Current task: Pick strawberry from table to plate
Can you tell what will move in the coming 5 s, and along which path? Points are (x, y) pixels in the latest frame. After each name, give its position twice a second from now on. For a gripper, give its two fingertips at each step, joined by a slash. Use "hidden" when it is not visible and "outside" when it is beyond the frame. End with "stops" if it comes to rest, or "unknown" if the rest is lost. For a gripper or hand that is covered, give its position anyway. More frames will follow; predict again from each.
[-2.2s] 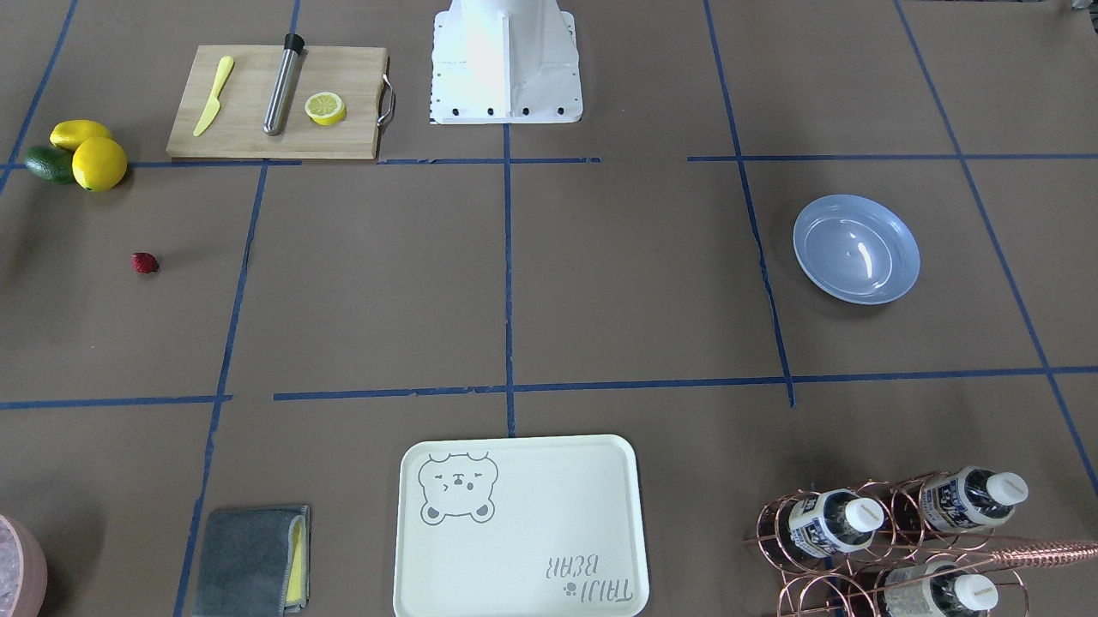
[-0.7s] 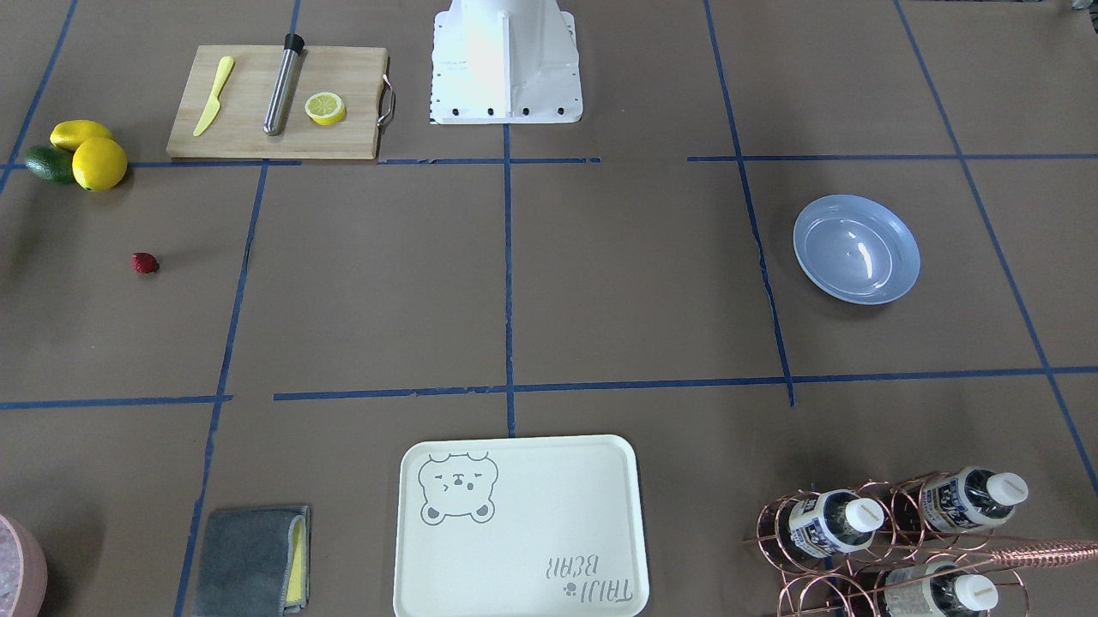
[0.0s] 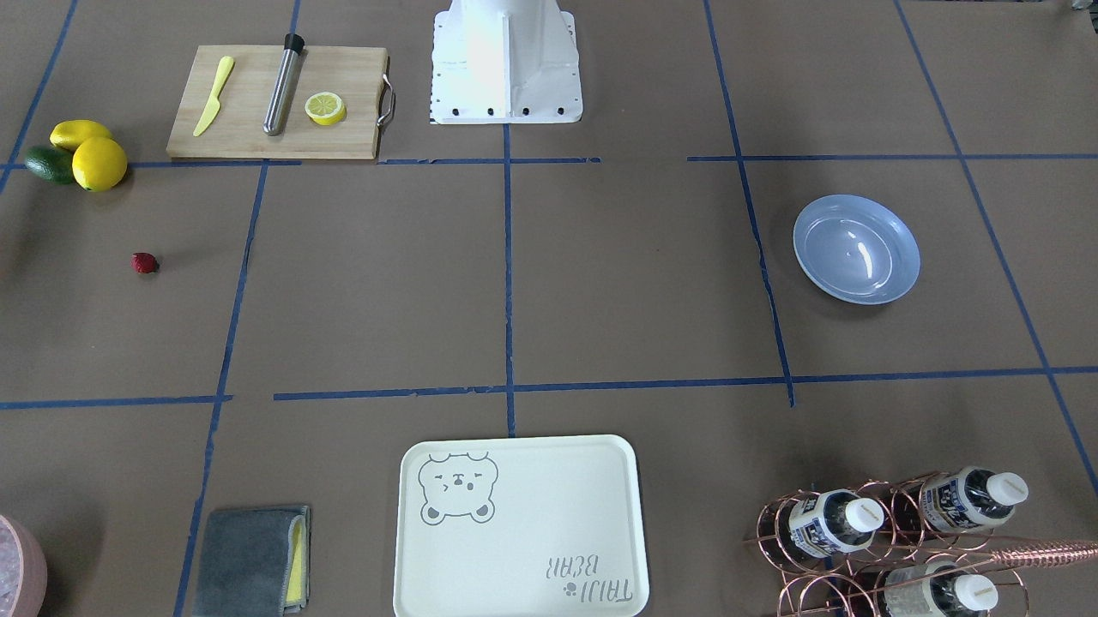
blue plate: (856, 249) (856, 249) (856, 249) (856, 249) (856, 249) (850, 248) (844, 247) (825, 247) (687, 247) (549, 247) (507, 254)
robot's left gripper: outside outside/(1067, 204) (1047, 251)/(995, 230) (984, 260)/(937, 240) (946, 258)/(902, 240) (931, 260)/(894, 244) (916, 262)/(894, 253) (894, 257)/(892, 257) (788, 263)/(785, 262) (595, 244)/(593, 244) (561, 255)/(559, 254)

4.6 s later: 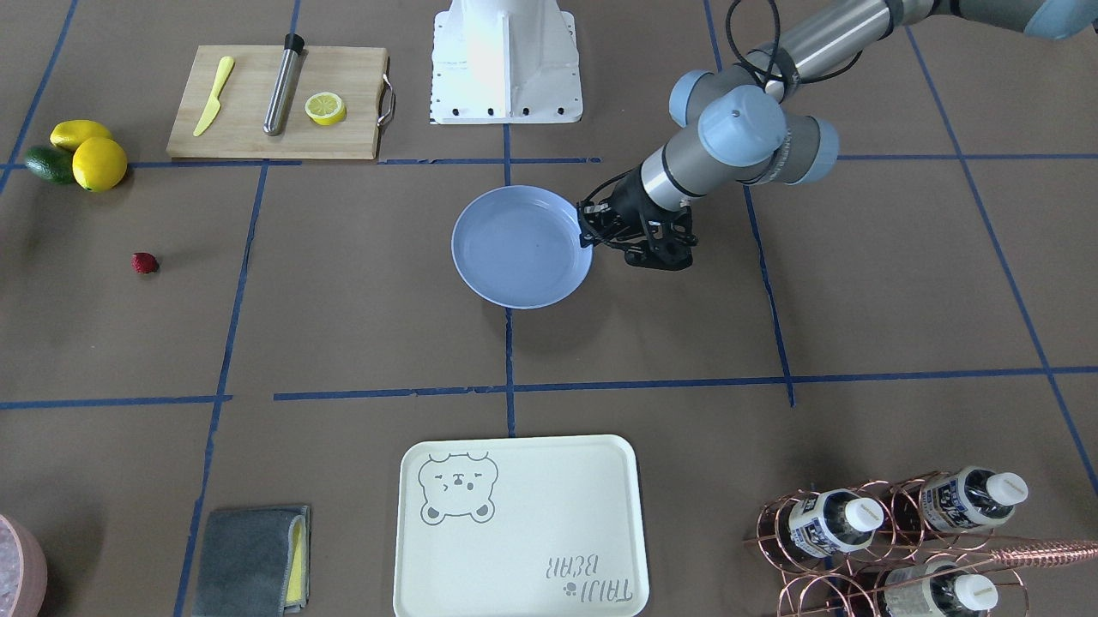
blue plate: (522, 247) (504, 256) stops
red strawberry: (144, 262) (144, 262) (144, 262) (144, 262) (144, 262) (144, 262) (144, 262) (144, 262) (145, 262) (147, 259) (198, 254)
robot's left gripper: (580, 245)/(577, 244) (561, 256)/(559, 256) (563, 260)/(560, 259) (583, 266)/(548, 262) (591, 264)/(542, 258) (595, 265)/(545, 259) (599, 266)/(548, 260) (599, 266)/(548, 260) (599, 266)/(548, 260) (602, 264)/(551, 258) (630, 262)/(579, 255)
robot's right gripper: outside outside outside outside (96, 247)/(35, 259) (152, 253)/(93, 259) (168, 254)/(110, 259) (171, 262)/(116, 266) (166, 268)/(132, 270) (162, 270)/(141, 272) (191, 253)/(171, 256)

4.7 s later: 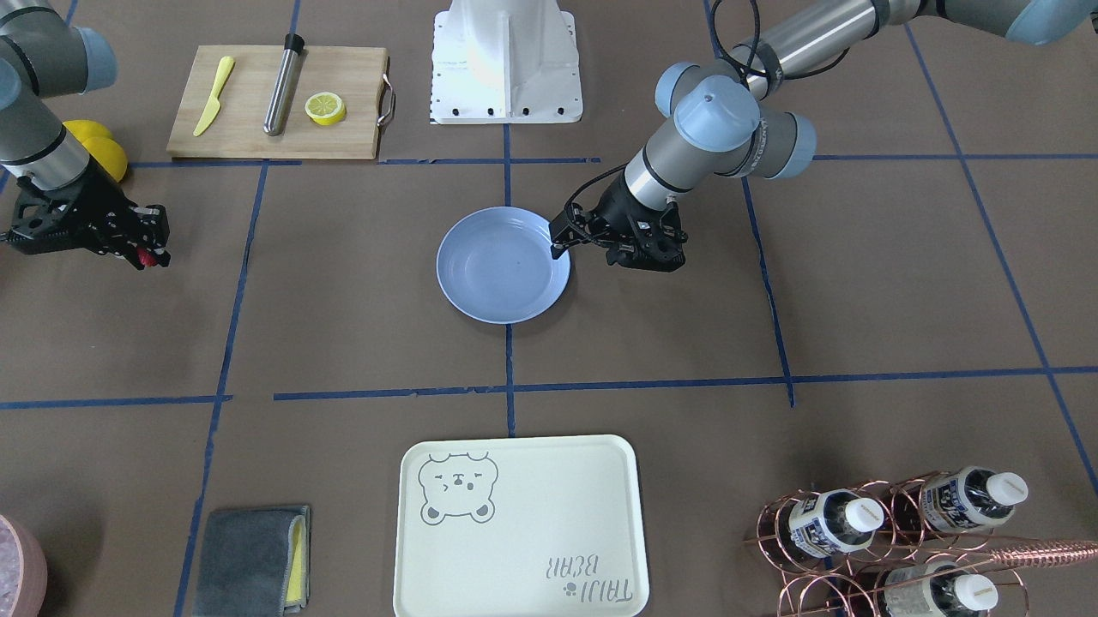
red strawberry: (148, 257) (247, 251) (346, 245) (436, 241) (470, 247) (504, 254) (507, 260) (504, 265) stops
robot's left gripper: (605, 262)/(554, 255) (674, 276)/(622, 268) (765, 300)/(709, 289) (879, 311)/(816, 296) (951, 305)/(884, 291) (961, 298)/(894, 286) stops
robot's right gripper: (169, 263)/(148, 266) (243, 251)/(224, 254) (394, 249)/(374, 250) (503, 249)/(483, 249) (520, 246)/(501, 244) (518, 263)/(498, 260) (513, 274)/(493, 271) (510, 276)/(491, 273) (509, 277)/(490, 274) (521, 276)/(480, 269) (529, 271)/(472, 262)

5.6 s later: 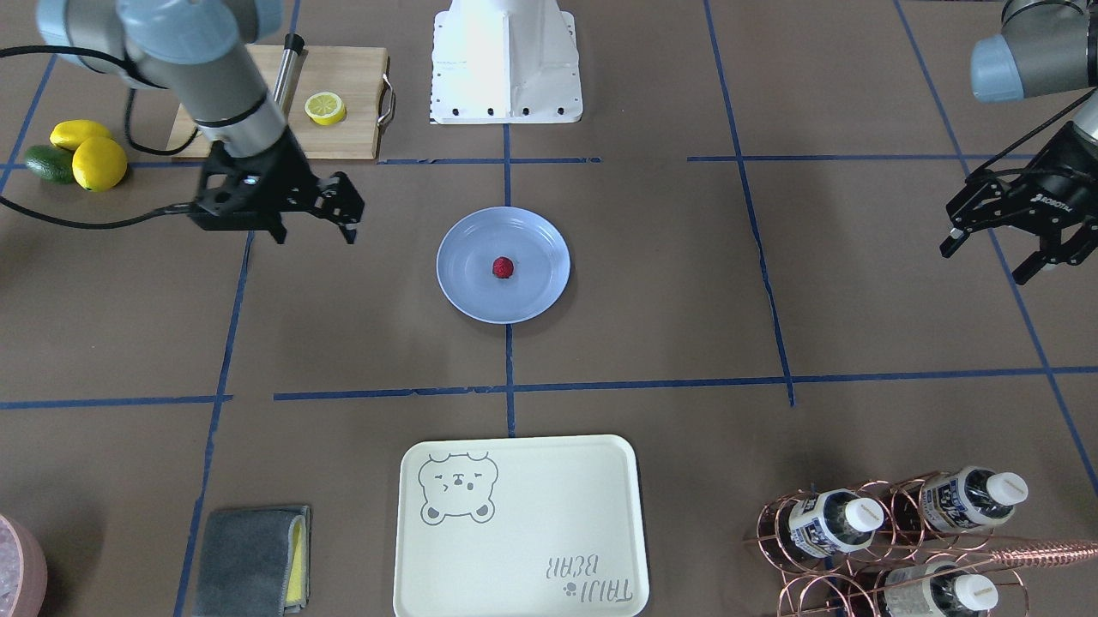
robot's left gripper: (1013, 280)/(944, 255) outside/(1055, 247) outside outside outside outside outside outside outside outside outside
robot's right gripper: (352, 240)/(288, 240) (153, 243)/(80, 249) outside outside outside outside outside outside outside outside outside

